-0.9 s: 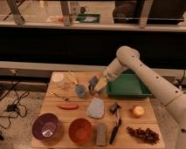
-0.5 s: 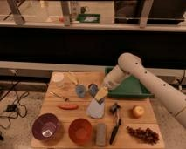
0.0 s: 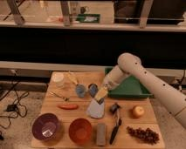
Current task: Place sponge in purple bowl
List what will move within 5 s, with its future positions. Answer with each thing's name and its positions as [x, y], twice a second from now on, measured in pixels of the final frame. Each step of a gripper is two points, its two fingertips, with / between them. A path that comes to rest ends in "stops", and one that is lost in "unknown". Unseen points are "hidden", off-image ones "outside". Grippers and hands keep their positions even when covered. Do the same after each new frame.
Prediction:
blue sponge: [97, 94] [91, 108] [88, 114] [85, 116] [73, 125] [68, 129] [62, 132] [39, 134] [33, 128] [36, 124] [37, 123]
robot's right gripper: [97, 94]/[97, 93] [92, 107]/[92, 106] [89, 112]/[89, 111] [86, 116]/[86, 115] [75, 124]/[75, 123] [75, 124]/[75, 123] [63, 132]/[63, 131] [36, 137]/[36, 136] [31, 130]/[31, 129] [36, 124]/[36, 123] [36, 129]/[36, 121]

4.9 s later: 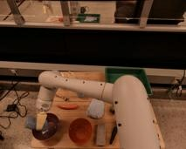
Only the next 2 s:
blue sponge: [37, 123] [38, 124] [39, 125] [41, 126] [42, 127]
robot's right gripper: [36, 128]/[36, 121] [37, 132]/[36, 117] stops

